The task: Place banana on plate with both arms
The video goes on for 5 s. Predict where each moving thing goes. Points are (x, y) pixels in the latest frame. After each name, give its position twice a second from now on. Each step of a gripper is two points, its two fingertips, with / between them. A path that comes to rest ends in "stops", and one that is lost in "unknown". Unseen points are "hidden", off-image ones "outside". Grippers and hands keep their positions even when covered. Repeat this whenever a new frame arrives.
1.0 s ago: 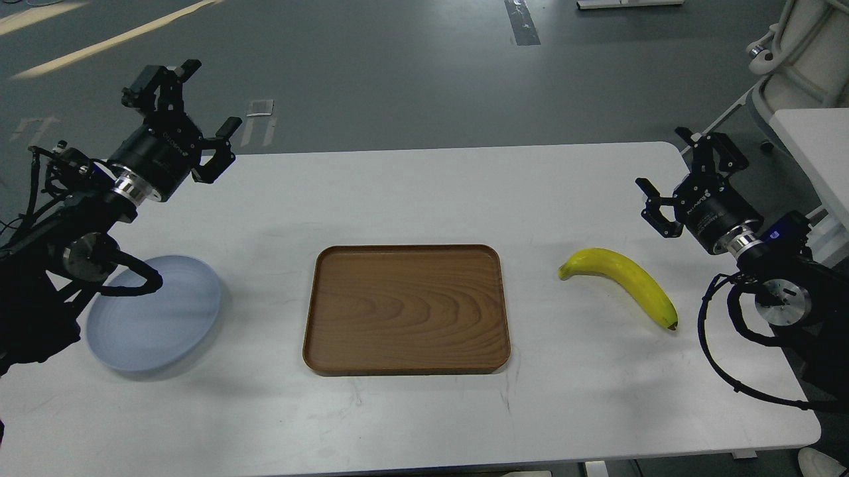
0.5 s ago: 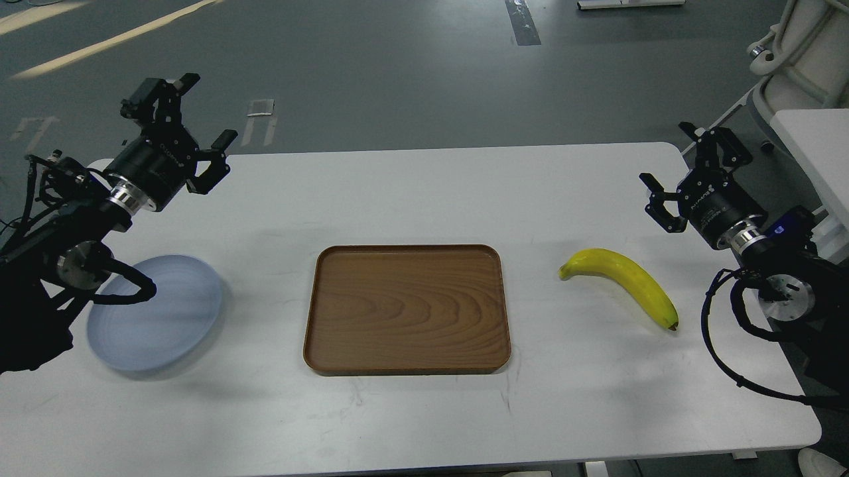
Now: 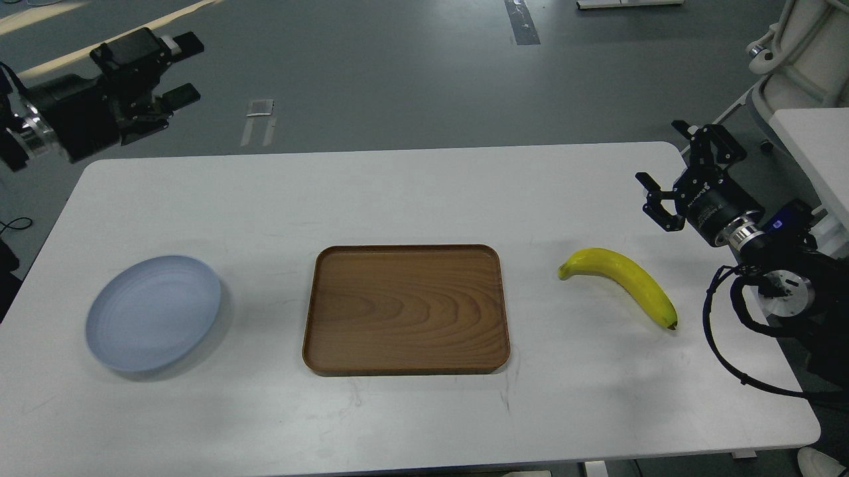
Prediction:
light blue plate: (154, 313) (154, 313) (154, 313) (154, 313) (154, 313) (198, 243) (301, 222) (369, 264) (432, 299) (444, 301) (444, 301)
robot's left gripper: (195, 36)/(194, 82) (138, 238)/(89, 229) (119, 294)/(73, 295) (114, 314)/(79, 317) (101, 316)/(101, 316) (106, 278)/(106, 278) (284, 191)/(284, 191) (385, 238)/(385, 238) (392, 262)/(392, 262) (420, 254)/(383, 240) (293, 51)/(298, 103)
robot's right gripper: (680, 121)/(644, 169) (674, 122)/(639, 170) (674, 120)/(638, 167) (674, 122)/(638, 170) (674, 125)/(638, 172) (672, 123)/(637, 170) (678, 121)/(642, 169) (679, 123)/(643, 170) (681, 124)/(645, 171) (688, 120)/(652, 168) (701, 114)/(666, 163)

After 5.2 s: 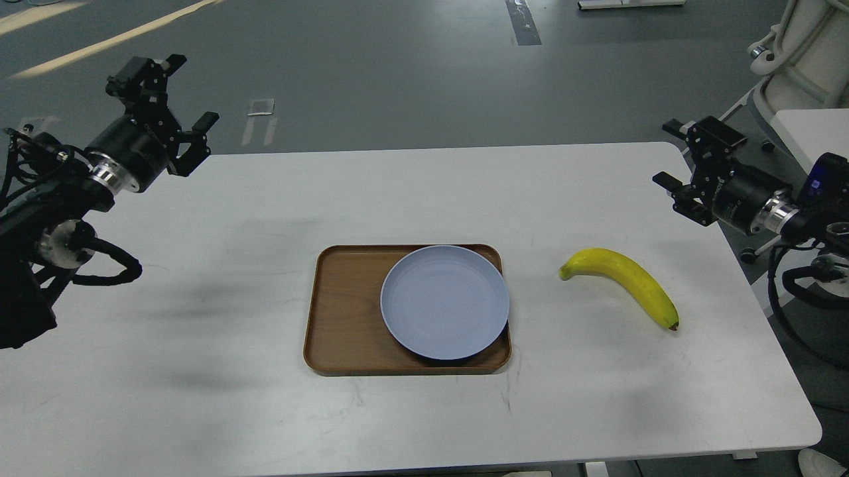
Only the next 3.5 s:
yellow banana: (624, 281) (624, 281) (624, 281) (601, 280) (530, 276) (460, 272) (444, 279) (444, 281)
robot's left gripper: (180, 53)/(213, 106) (164, 65)/(200, 117) (162, 64)/(198, 116) (169, 63)/(205, 115) (167, 60)/(204, 112) stops
robot's right gripper: (678, 121)/(662, 170) (621, 198)/(662, 198) (623, 278)/(663, 258) (636, 283)/(636, 283) (606, 218)/(606, 218) (461, 259)/(461, 259) (444, 294)/(471, 271) (470, 165)/(510, 164)

